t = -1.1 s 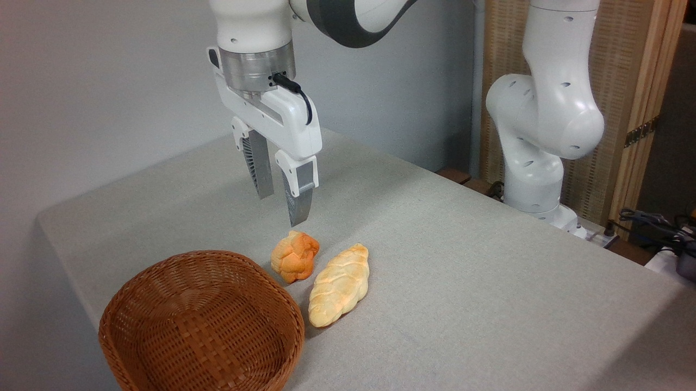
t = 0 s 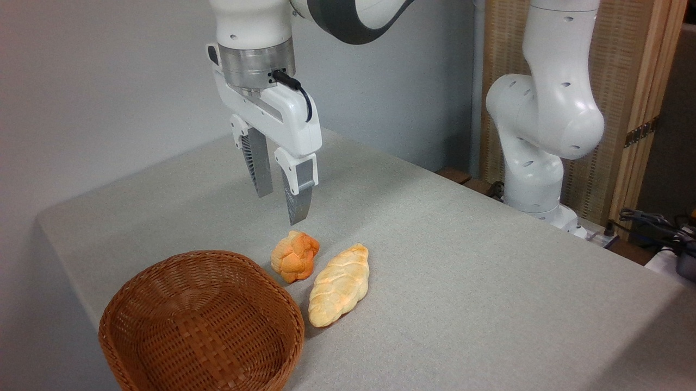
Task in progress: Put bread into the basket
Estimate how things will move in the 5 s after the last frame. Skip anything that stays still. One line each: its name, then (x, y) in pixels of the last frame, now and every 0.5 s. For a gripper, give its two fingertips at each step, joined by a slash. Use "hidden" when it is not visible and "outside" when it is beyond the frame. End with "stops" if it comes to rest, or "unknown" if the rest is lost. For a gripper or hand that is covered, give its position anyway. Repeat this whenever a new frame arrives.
round orange bread roll: (295, 256) (295, 256) (295, 256) (295, 256) (295, 256) (294, 256) (294, 256) (293, 256) (290, 253) (266, 218) (225, 243)
robot gripper: (265, 194)/(298, 222) (271, 203)/(307, 230) (269, 212)/(300, 238) (268, 217)/(297, 243) (269, 219)/(295, 245) (275, 233)/(298, 256) (281, 247)/(301, 266) (282, 249)/(297, 264) (277, 243)/(290, 256) (253, 207)/(268, 223) (213, 229)/(227, 248)

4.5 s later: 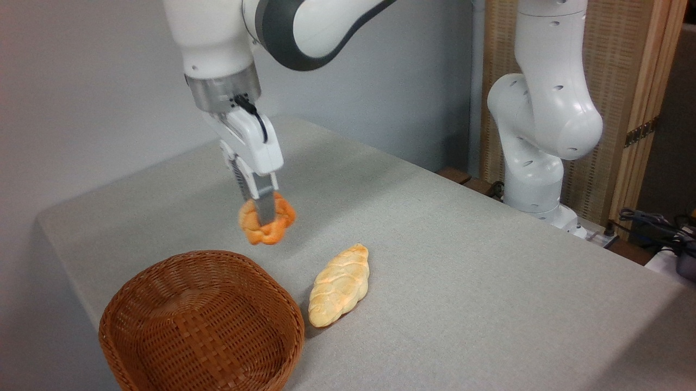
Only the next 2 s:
round orange bread roll: (266, 218) (225, 243) (210, 287) (224, 329) (224, 329)
robot gripper: (253, 207)/(268, 223) (213, 229)/(227, 248) (186, 239)/(205, 265) (200, 222)/(228, 253) (226, 200)/(259, 229)

